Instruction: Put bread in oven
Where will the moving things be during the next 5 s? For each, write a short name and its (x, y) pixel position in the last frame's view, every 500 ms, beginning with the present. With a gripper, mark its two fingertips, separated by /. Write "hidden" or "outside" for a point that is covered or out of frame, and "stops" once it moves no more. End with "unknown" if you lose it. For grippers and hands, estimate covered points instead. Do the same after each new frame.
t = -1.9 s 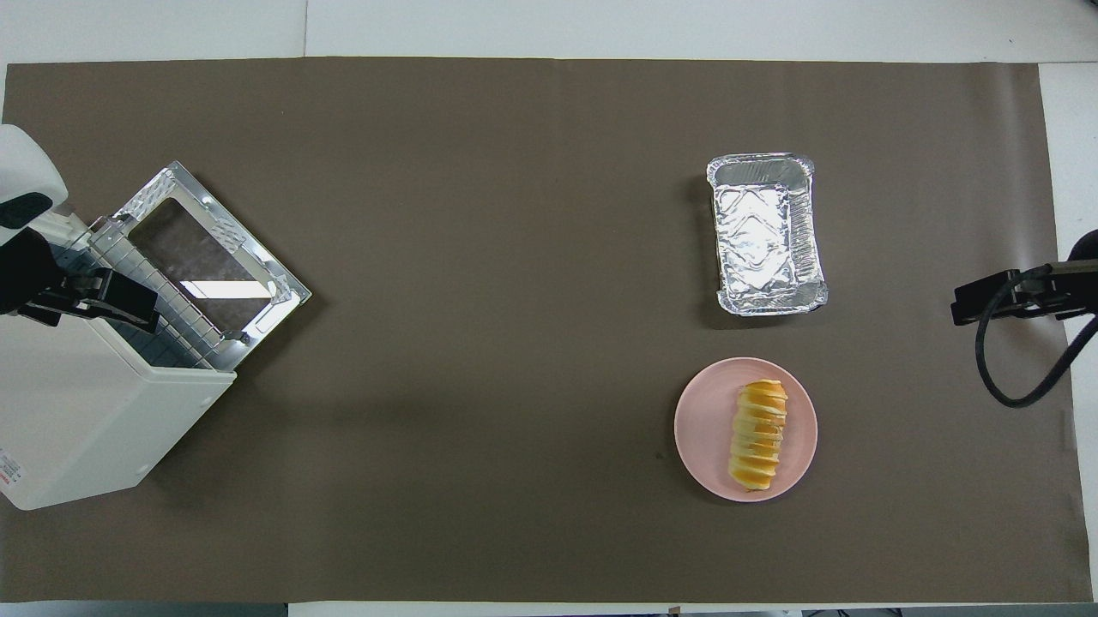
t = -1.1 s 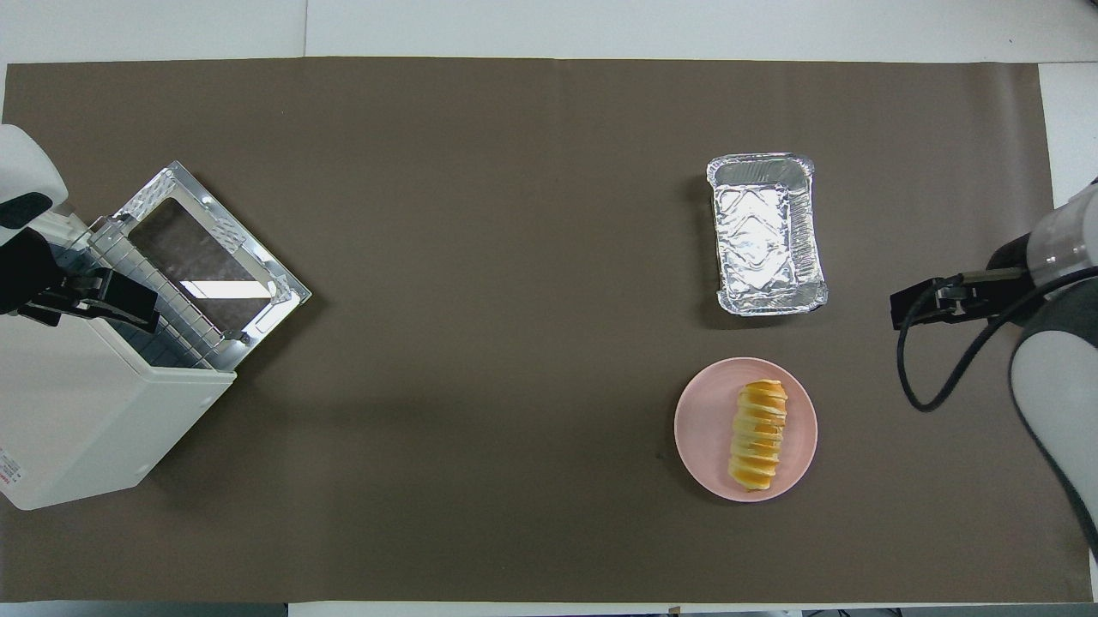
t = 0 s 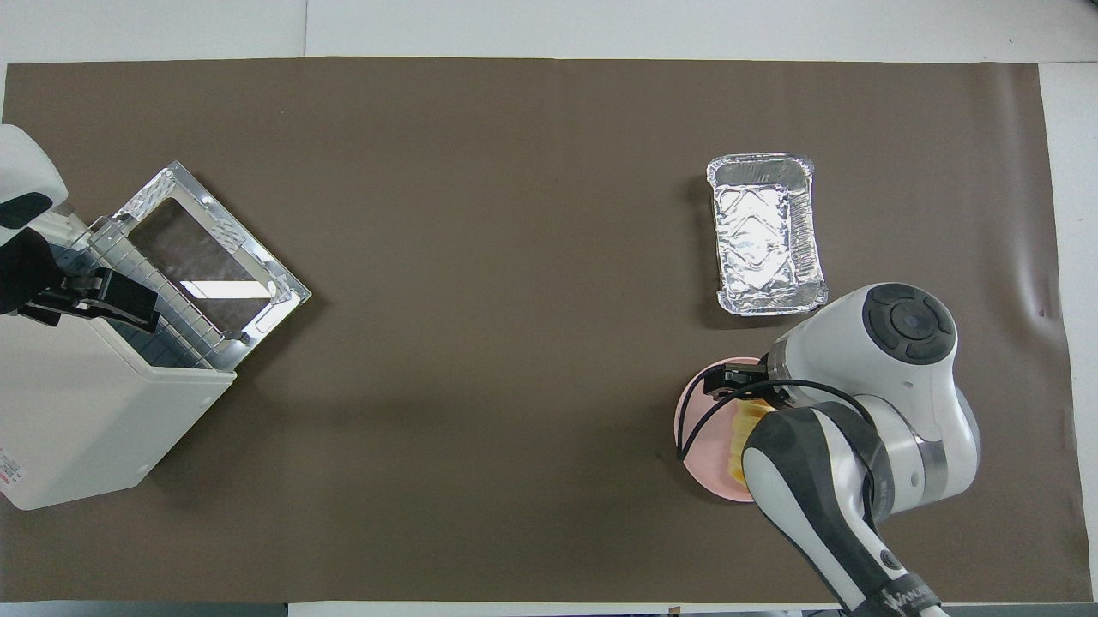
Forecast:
yellow ridged bread: (758, 435) (758, 435) (753, 431) (760, 395) (786, 304) (764, 270) (746, 251) (742, 260) stops
robot's right gripper: (789, 406)/(725, 393) (788, 418)/(730, 396) (767, 413)/(743, 405) (765, 373)/(756, 372) (791, 269)/(781, 269) (763, 216)/(754, 216) (751, 230)/(742, 230) (751, 240)/(739, 239) (817, 235)/(759, 236) (831, 251)/(777, 255) (809, 269)/(796, 270)

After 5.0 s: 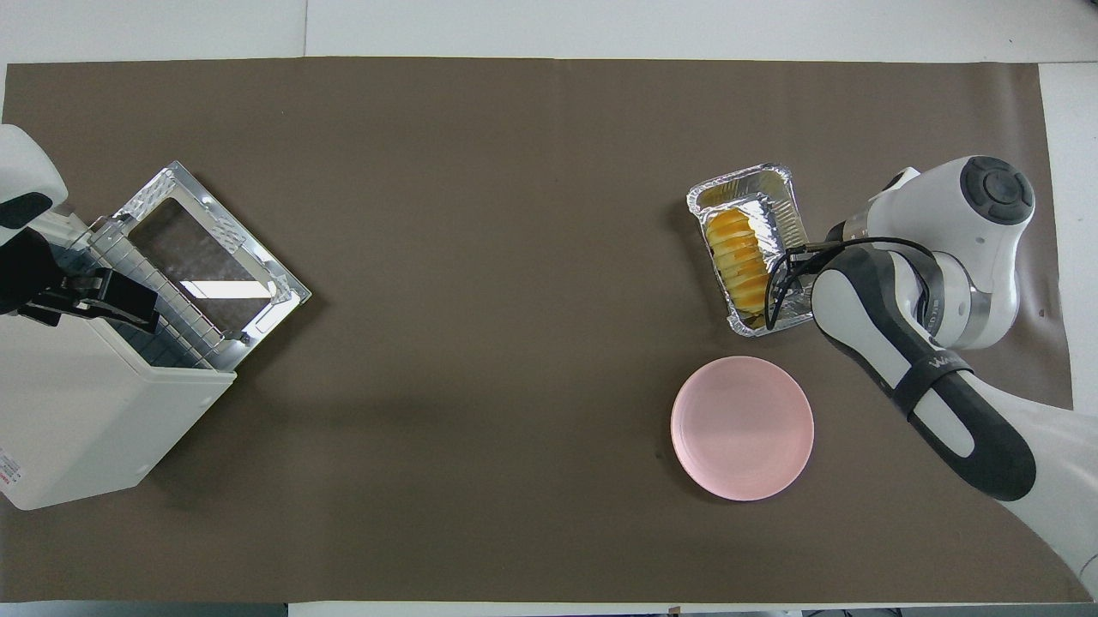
yellow ridged bread: (738, 262) (716, 232) (646, 210) (542, 205) (500, 212) (478, 226) (471, 236) stops
aluminium foil tray: (755, 250) (729, 232) (653, 218) (542, 216) (497, 223) (477, 235) (472, 243) stops
robot's left gripper: (145, 320)/(53, 315) (145, 320)/(53, 315) (145, 320)/(53, 315) (145, 320)/(53, 315) (145, 320)/(53, 315) (145, 320)/(53, 315) (145, 320)/(53, 315) (151, 297)/(58, 292) (275, 236)/(192, 225) (407, 219)/(335, 218) (442, 221)/(377, 221)
robot's right gripper: (809, 269)/(796, 270) (766, 261)/(766, 261) (647, 265)/(646, 265) (507, 289)/(506, 289) (509, 278)/(508, 277) (513, 278)/(512, 278) (514, 289)/(509, 288) (575, 266)/(520, 264) (721, 209)/(649, 215) (923, 220)/(842, 236) (969, 248)/(887, 261)

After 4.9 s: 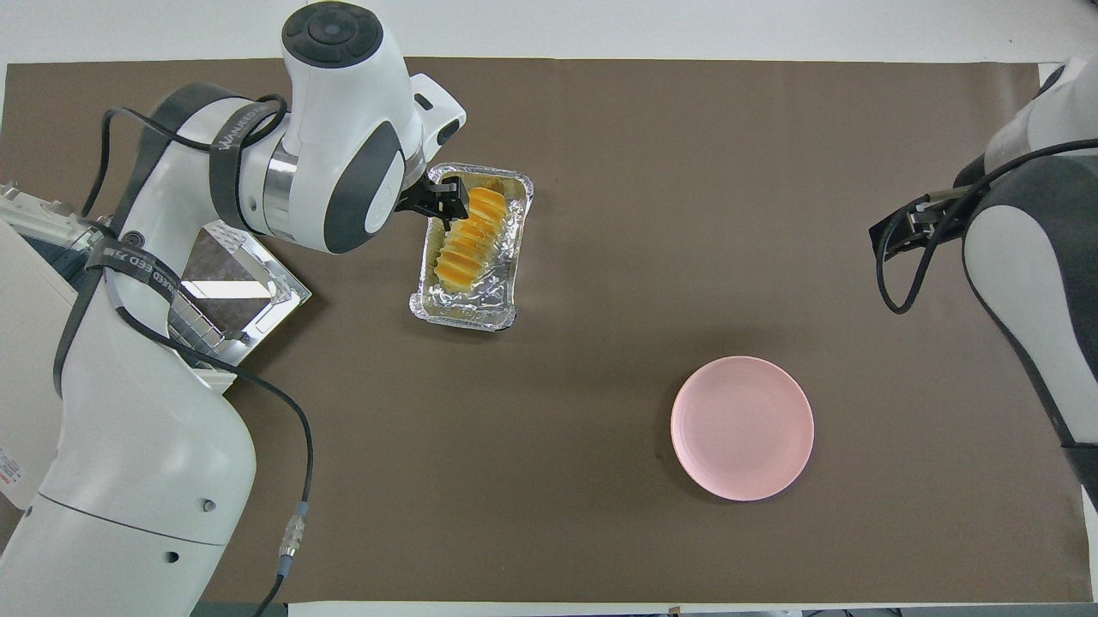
yellow ridged bread: (470, 238) (470, 238) hidden hidden hidden hidden (271, 239) (177, 255) (138, 271) (121, 288) (109, 295)
aluminium foil tray: (472, 245) (472, 245) (472, 245) (472, 245) (475, 250) (442, 252) (276, 245) (180, 260) (137, 275) (120, 286) (109, 293)
robot's left gripper: (442, 220)/(376, 221) (460, 225)/(405, 230) (542, 247)/(488, 254) (553, 261)/(504, 267) (524, 264)/(522, 265) (450, 256)/(448, 256) (326, 217)/(325, 217) (223, 231)/(222, 232) (198, 250)/(196, 251) (172, 271)/(171, 272) (155, 285)/(154, 286)
robot's right gripper: (971, 246)/(889, 259) (969, 272)/(886, 284) (992, 241)/(905, 251) (1011, 244)/(922, 250) (1022, 245)/(933, 249) (1036, 245)/(945, 248) stops

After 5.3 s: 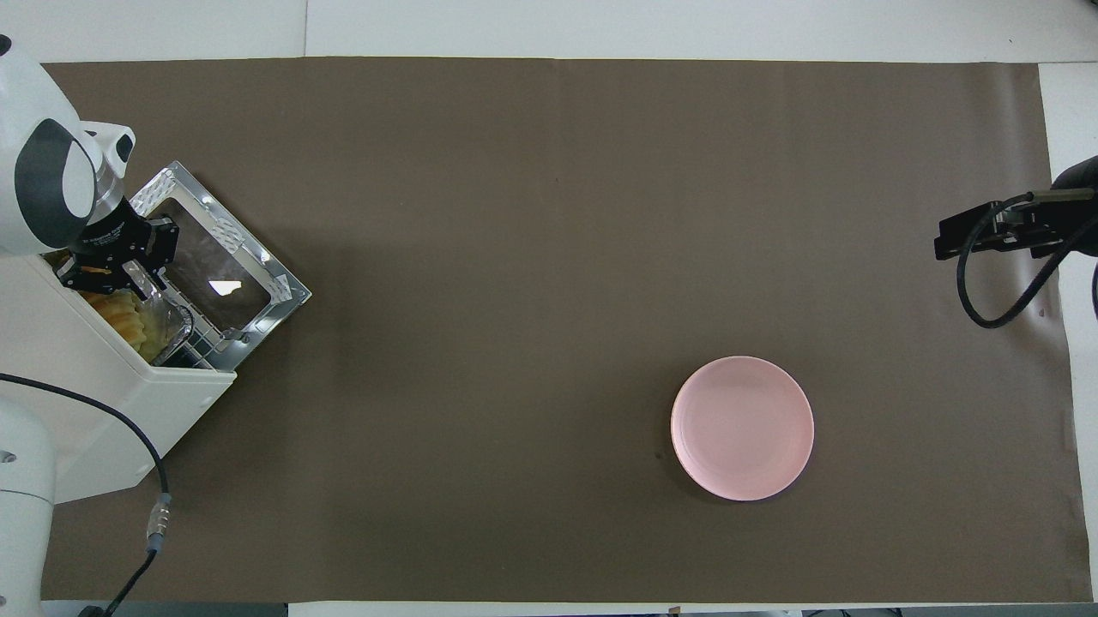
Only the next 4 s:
robot's left gripper: (154, 283)/(142, 290) (142, 209)/(61, 240) (125, 246)/(34, 255) (140, 260)/(48, 252) (75, 316)/outside (138, 287)/(48, 273) (134, 300)/(42, 289) stops

